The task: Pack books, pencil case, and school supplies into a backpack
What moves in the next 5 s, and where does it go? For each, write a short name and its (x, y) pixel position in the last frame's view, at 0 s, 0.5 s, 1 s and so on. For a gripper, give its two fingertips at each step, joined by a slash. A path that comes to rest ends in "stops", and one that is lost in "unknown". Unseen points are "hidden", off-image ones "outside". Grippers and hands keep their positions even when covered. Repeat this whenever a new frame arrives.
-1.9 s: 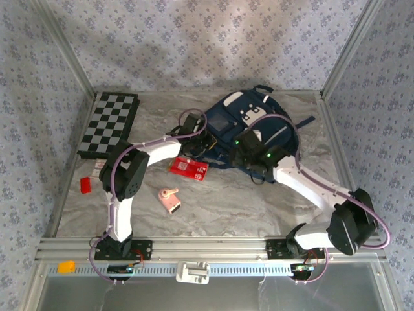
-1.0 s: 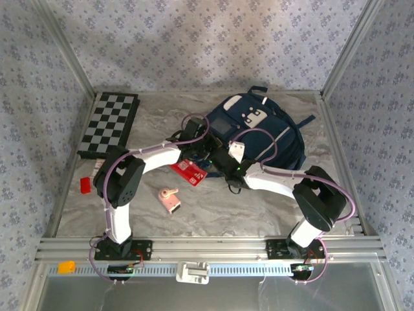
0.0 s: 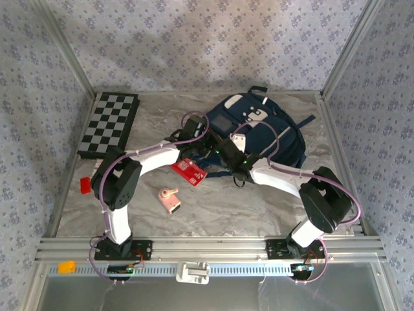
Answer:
navy blue backpack: (254, 132) (254, 132) (254, 133) (249, 132) (243, 130) (241, 130) (242, 130) (244, 130) (245, 129) (245, 126) (245, 124)
left gripper: (221, 142)/(219, 145) (221, 142)/(219, 145) (223, 143)/(221, 146) (216, 134)/(215, 137) (210, 126)/(208, 128) (209, 125)/(207, 127) (216, 136)/(214, 138) (223, 146)/(221, 149) (224, 148)/(220, 152) (216, 135)/(208, 142) (210, 133)/(199, 144)
right gripper: (213, 146)/(216, 143) (214, 145)/(217, 143) (223, 149)/(226, 146) (227, 158)/(229, 155) (232, 168)/(233, 164) (234, 174)/(235, 170) (234, 174)/(235, 170) (234, 174)/(235, 170) (234, 174)/(235, 169) (236, 175)/(237, 168) (238, 179)/(240, 170)

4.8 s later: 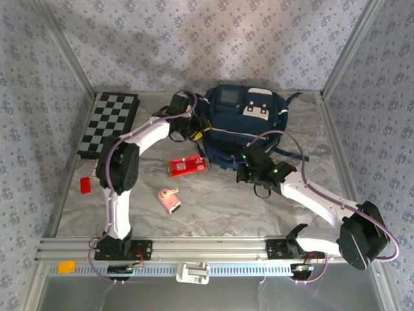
left gripper: (211, 128)/(201, 136) (221, 144)/(210, 157) (226, 148)/(216, 162) (226, 148)/(217, 160) (223, 148)/(218, 156) (221, 148)/(218, 153) (220, 147)/(219, 150) (219, 142)/(217, 145) (217, 137)/(212, 144) (225, 141)/(216, 154) (231, 149)/(226, 157)
right gripper: (237, 175)/(238, 167) (239, 180)/(240, 171) (239, 179)/(241, 169) (236, 174)/(238, 165) (232, 166)/(233, 158) (227, 159)/(228, 152) (229, 158)/(230, 152) (235, 162)/(236, 157) (236, 165)/(237, 159) (234, 165)/(235, 160) (233, 166)/(234, 161)

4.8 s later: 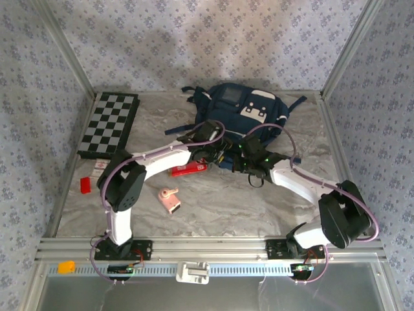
navy blue backpack: (240, 122) (239, 123) (237, 126) (235, 128) (235, 128) (234, 128) (233, 128) (233, 127) (236, 124) stops
left gripper: (232, 145)/(223, 158) (230, 152)/(228, 155) (224, 150)/(222, 153) (212, 148)/(210, 150) (210, 148)/(208, 151) (207, 147)/(205, 150) (204, 144)/(202, 147) (203, 140)/(201, 143) (207, 136)/(205, 139) (217, 135)/(215, 138) (224, 141)/(222, 143)
right gripper: (233, 165)/(234, 160) (235, 167)/(236, 161) (245, 167)/(247, 161) (258, 168)/(260, 160) (241, 168)/(242, 161) (241, 167)/(242, 159) (252, 164)/(254, 156) (264, 163)/(268, 154) (270, 166)/(276, 156) (261, 158)/(265, 151) (251, 139)/(254, 135)

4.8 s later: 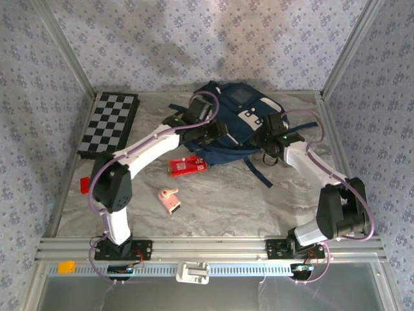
navy blue backpack: (238, 123) (234, 123) (228, 126) (228, 126) (234, 129) (247, 137) (257, 144) (256, 146) stops
red flat packet: (188, 166) (186, 165) (167, 159) stops
left gripper: (228, 133)/(226, 135) (218, 152)/(215, 155) (201, 151)/(198, 154) (202, 151)/(199, 154) (208, 153)/(205, 156) (216, 151)/(213, 154) (235, 152)/(232, 156) (257, 169)/(254, 175) (264, 173)/(260, 180) (270, 172)/(265, 179) (261, 172)/(257, 179)
right gripper: (252, 143)/(254, 138) (251, 135)/(253, 131) (236, 133)/(238, 129) (235, 135)/(237, 131) (243, 138)/(245, 134) (254, 148)/(257, 144) (262, 156)/(265, 152) (265, 157)/(268, 153) stops

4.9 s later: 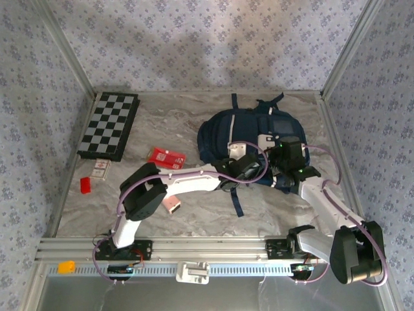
navy blue backpack: (254, 146) (254, 146) (254, 146) (254, 146) (252, 143) (249, 139) (246, 137) (246, 137) (247, 136) (250, 138) (254, 139)
left gripper: (262, 172)/(257, 179) (257, 172)/(253, 178) (254, 172)/(251, 177) (253, 171)/(249, 176) (247, 170)/(244, 175) (239, 169)/(237, 173) (234, 168)/(232, 172) (234, 168)/(231, 172) (233, 169)/(231, 173) (235, 171)/(232, 175) (237, 174)/(234, 178)
right gripper: (267, 155)/(270, 152) (267, 155)/(269, 152) (265, 155)/(268, 151) (264, 154)/(267, 150) (265, 154)/(265, 147) (266, 154)/(263, 142) (262, 167)/(254, 151) (250, 172)/(245, 158) (250, 165)/(248, 160) (253, 165)/(251, 160) (256, 165)/(254, 160)

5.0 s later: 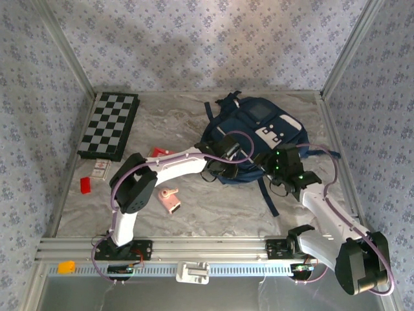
navy blue backpack: (254, 139) (253, 140) (252, 140) (252, 141) (254, 143) (254, 143) (253, 141) (251, 141) (248, 142) stops
left gripper: (237, 174)/(234, 178) (234, 174)/(231, 178) (231, 175)/(228, 179) (228, 174)/(225, 178) (225, 172)/(221, 176) (223, 171)/(219, 175) (224, 170)/(221, 174) (229, 173)/(226, 177) (236, 177)/(233, 181) (238, 178)/(234, 182) (233, 176)/(229, 180)
right gripper: (256, 165)/(254, 160) (255, 163)/(254, 159) (255, 162)/(254, 157) (255, 161)/(254, 156) (256, 161)/(254, 154) (245, 168)/(242, 161) (243, 173)/(241, 167) (247, 174)/(247, 168) (253, 174)/(253, 169) stops

